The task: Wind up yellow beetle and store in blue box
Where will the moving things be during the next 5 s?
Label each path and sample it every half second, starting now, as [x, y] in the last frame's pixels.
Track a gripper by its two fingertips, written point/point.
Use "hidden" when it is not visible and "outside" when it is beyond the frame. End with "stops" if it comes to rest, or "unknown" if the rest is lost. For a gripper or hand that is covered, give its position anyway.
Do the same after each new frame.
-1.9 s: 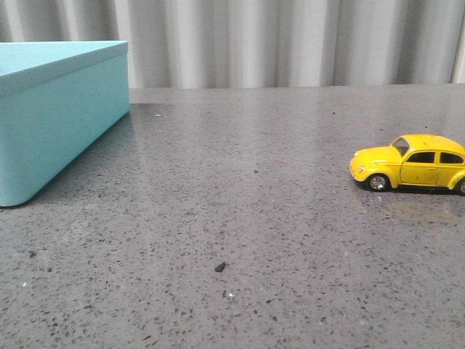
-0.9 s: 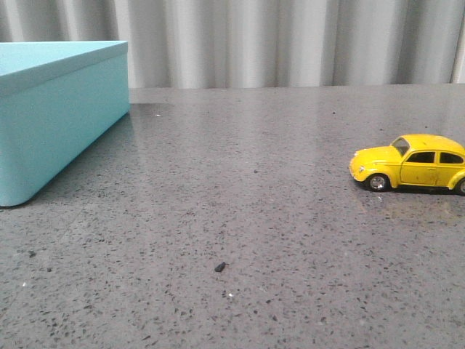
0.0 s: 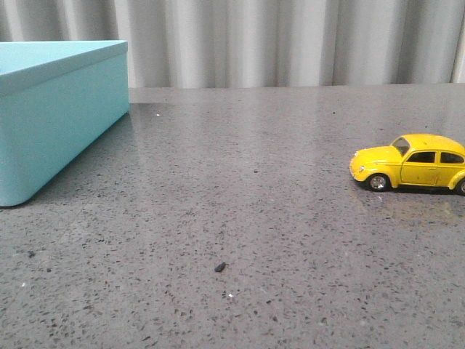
yellow toy beetle car: [417, 164] [417, 164] [417, 164] [416, 164] [410, 164] [417, 164] [440, 163] [421, 162] [347, 161] [279, 161] [248, 161]
right gripper: outside outside outside [435, 105]/[449, 108] [417, 127]/[426, 130] [425, 136]/[434, 138] outside outside outside outside outside

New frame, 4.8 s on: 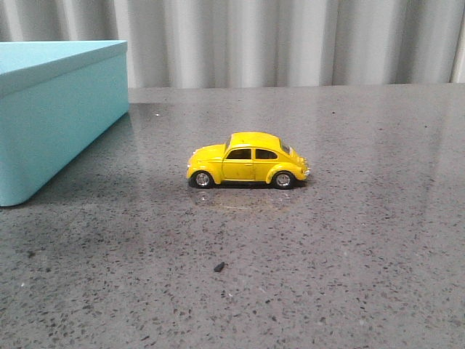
yellow toy beetle car: [248, 161] [248, 161] [248, 161] [249, 162] [251, 165] [239, 67] hidden hidden hidden hidden hidden
left gripper: outside outside outside [254, 141]/[258, 132] [260, 172]/[262, 161] [251, 79]/[253, 69] outside [15, 138]/[20, 131] [18, 91]/[23, 85] [23, 8]/[28, 4] outside

